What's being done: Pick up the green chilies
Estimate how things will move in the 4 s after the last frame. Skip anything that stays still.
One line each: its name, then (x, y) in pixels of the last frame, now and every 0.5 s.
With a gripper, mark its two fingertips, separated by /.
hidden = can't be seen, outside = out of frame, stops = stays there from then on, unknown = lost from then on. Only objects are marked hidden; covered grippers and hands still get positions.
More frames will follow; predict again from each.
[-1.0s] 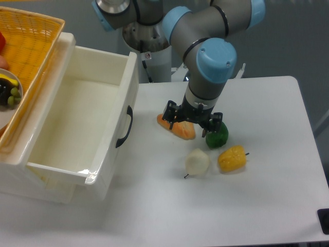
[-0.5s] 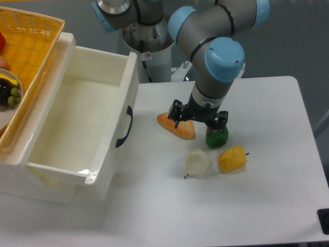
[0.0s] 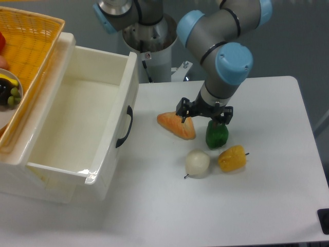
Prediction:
green pepper: (217, 134) (217, 134) (217, 134) (217, 134) (217, 134) (217, 134) (218, 134) (222, 134) (225, 134)
gripper: (210, 126)/(182, 121) (213, 122)/(186, 119) (224, 124)/(198, 122) (234, 127)/(210, 128) (235, 130)/(211, 131) (229, 136)/(206, 137) (228, 136)/(205, 137) (220, 137)/(213, 137) (226, 136)/(217, 135)

